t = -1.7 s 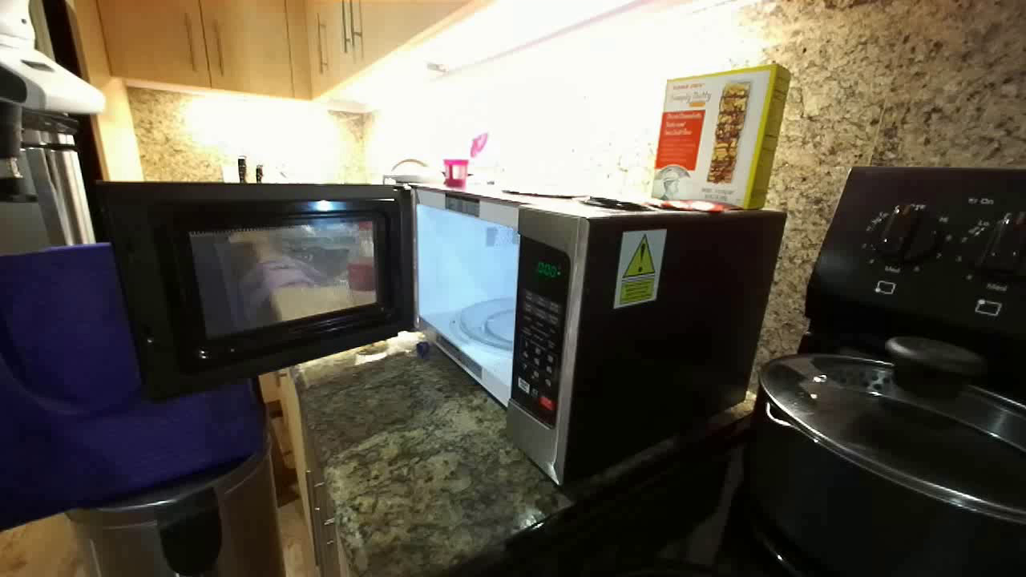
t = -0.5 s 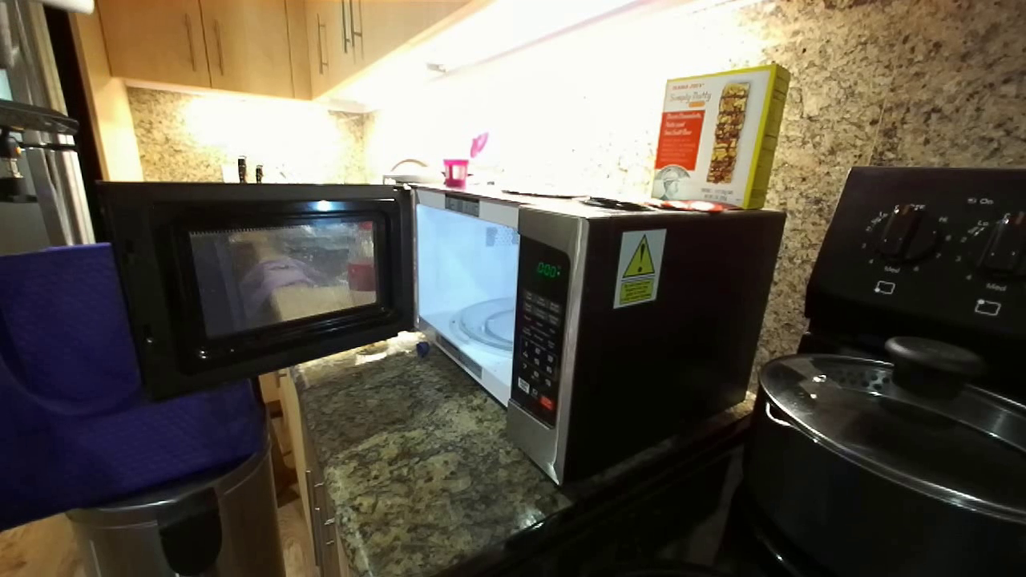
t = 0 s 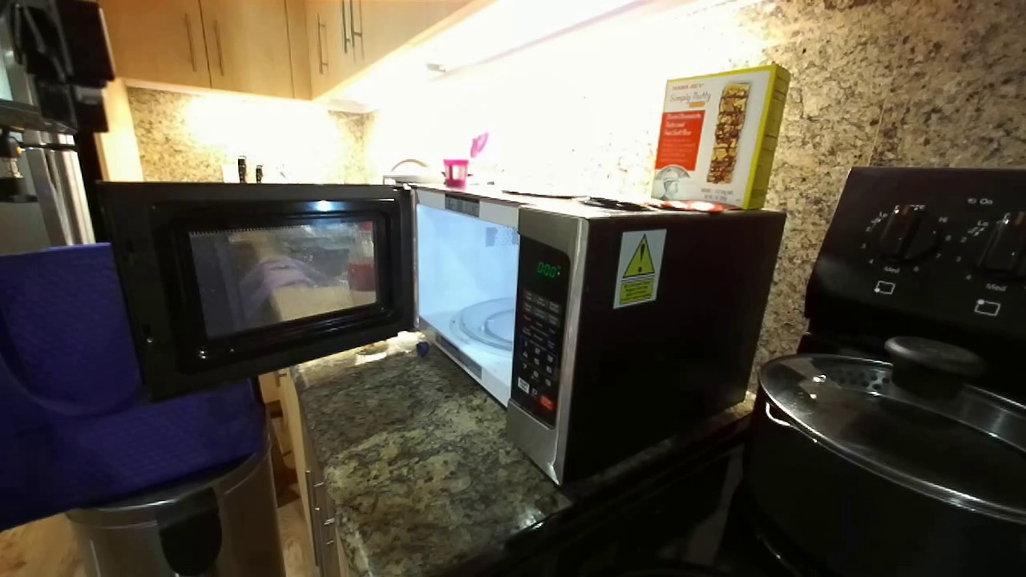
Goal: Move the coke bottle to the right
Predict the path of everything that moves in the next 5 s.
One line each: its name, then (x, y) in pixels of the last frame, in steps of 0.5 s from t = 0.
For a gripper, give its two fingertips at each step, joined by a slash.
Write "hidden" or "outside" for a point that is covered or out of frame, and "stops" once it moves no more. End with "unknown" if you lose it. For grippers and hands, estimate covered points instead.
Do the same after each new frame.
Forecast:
gripper: (92, 132)/(61, 121) (187, 151)/(146, 145) (228, 166)/(174, 172) (234, 166)/(178, 173) (278, 134)/(215, 149) (321, 146)/(264, 156) (357, 167)/(308, 177) (372, 198)/(327, 206) (378, 213)/(331, 218) (388, 222)/(344, 228) (381, 232)/(357, 236)

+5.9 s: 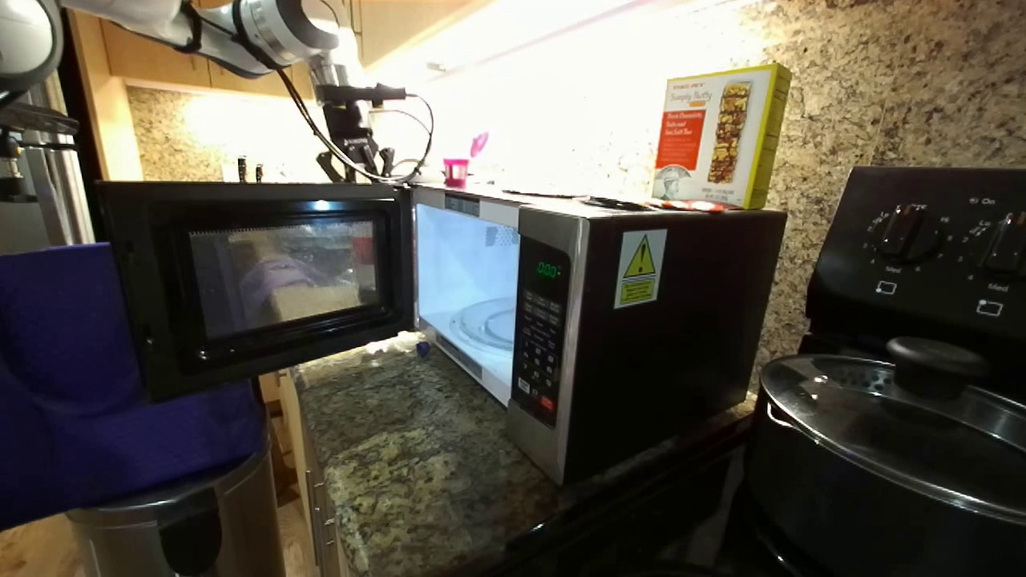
Coca-Cola plastic bottle: (366, 252) (341, 176) (317, 100) (297, 40) (304, 74) (323, 187) (299, 310) (238, 364) (220, 323) (239, 315) (311, 307)
gripper: (380, 204)/(362, 207) (351, 130)/(331, 134) (317, 38)/(294, 45) outside outside (339, 104)/(323, 102) (304, 272)/(293, 263) (235, 297)/(231, 288) (196, 239)/(194, 235) (213, 235)/(211, 233) (291, 198)/(284, 203)

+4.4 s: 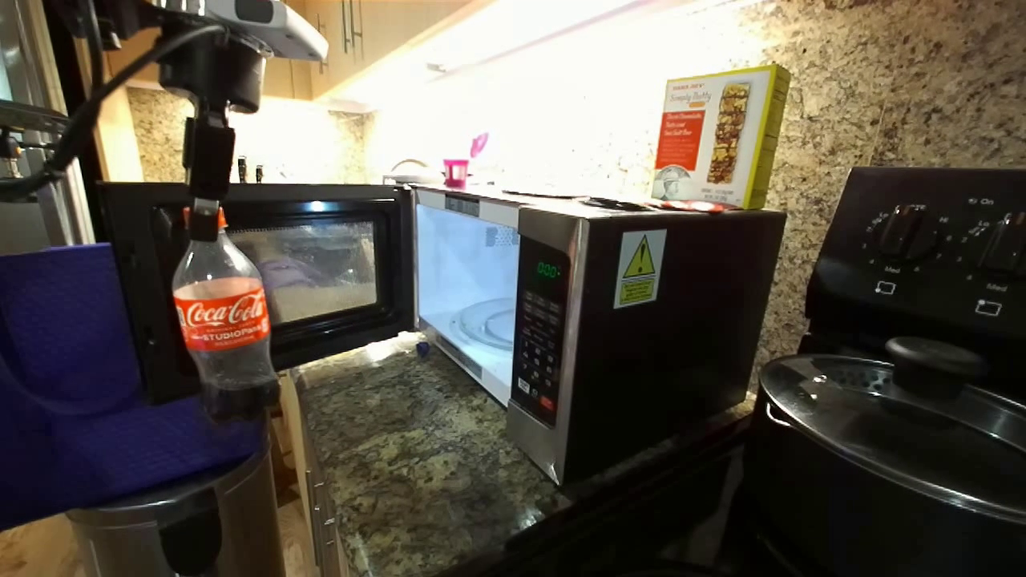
Coca-Cola plastic bottle: (224, 321) (298, 303) (364, 327) (409, 357) (428, 375) (421, 383) (415, 389) stops
gripper: (202, 241)/(200, 238) (273, 198)/(268, 202) (355, 233)/(341, 235) (417, 267)/(398, 266) (433, 299)/(413, 293) (430, 300)/(408, 294) (446, 287)/(400, 277) (383, 185)/(342, 190) (258, 92)/(238, 103) (198, 116)/(216, 116) (150, 110)/(190, 124)

